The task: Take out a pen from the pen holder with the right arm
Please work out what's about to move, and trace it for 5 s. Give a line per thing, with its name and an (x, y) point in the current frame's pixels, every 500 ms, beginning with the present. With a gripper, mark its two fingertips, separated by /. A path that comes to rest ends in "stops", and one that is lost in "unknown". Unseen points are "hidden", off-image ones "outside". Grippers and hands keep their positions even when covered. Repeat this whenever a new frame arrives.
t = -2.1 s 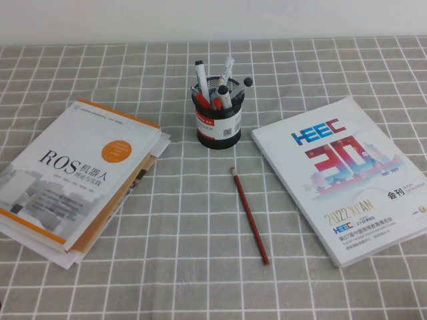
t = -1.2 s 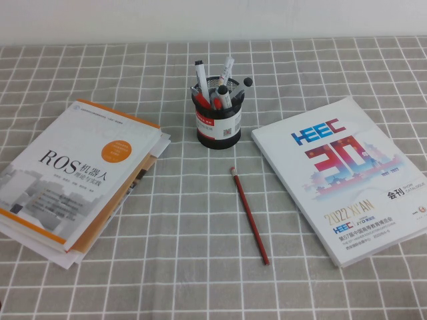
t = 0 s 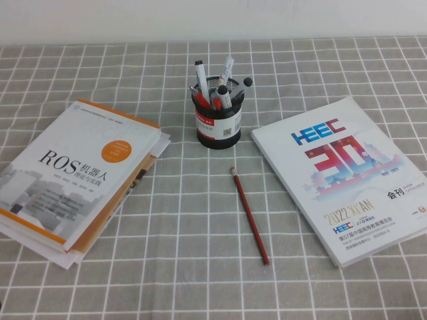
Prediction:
black robot gripper: outside outside outside outside outside (279, 133)/(297, 123) (273, 86)/(299, 78) (244, 85)/(273, 78) (238, 74)/(266, 70) (234, 73)/(261, 71) (233, 75)/(260, 73)

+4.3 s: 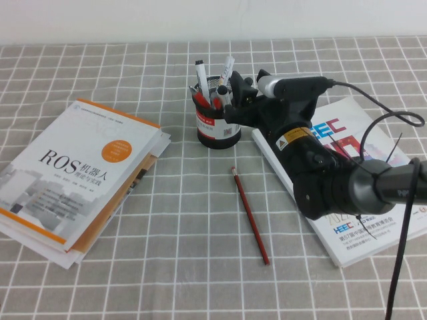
white marker with black cap: (228, 105) (228, 105) (228, 105) (228, 104) (227, 104) (227, 102) (225, 84) (225, 49) (260, 88) (268, 145) (245, 184)
black robot gripper: (234, 72)/(262, 70) (233, 74)/(260, 72) (232, 76)/(259, 75) (234, 77)/(254, 76) (237, 77)/(248, 76) (238, 75)/(249, 74) (235, 54)/(246, 53) (235, 15)/(245, 14) (264, 53)/(273, 50) (264, 111)/(273, 107) (231, 150)/(242, 145)

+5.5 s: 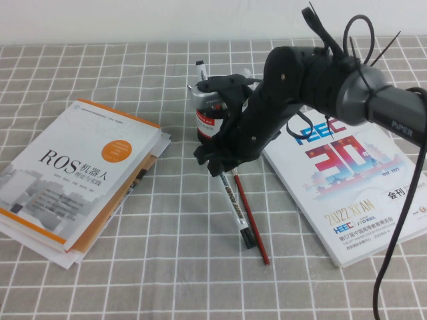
black robot gripper: (214, 175)/(225, 170) (214, 176)/(225, 171) (214, 176)/(231, 171) (222, 167)/(238, 162) (261, 178)/(276, 171) (348, 234)/(357, 223) (385, 261)/(394, 251) outside outside outside outside

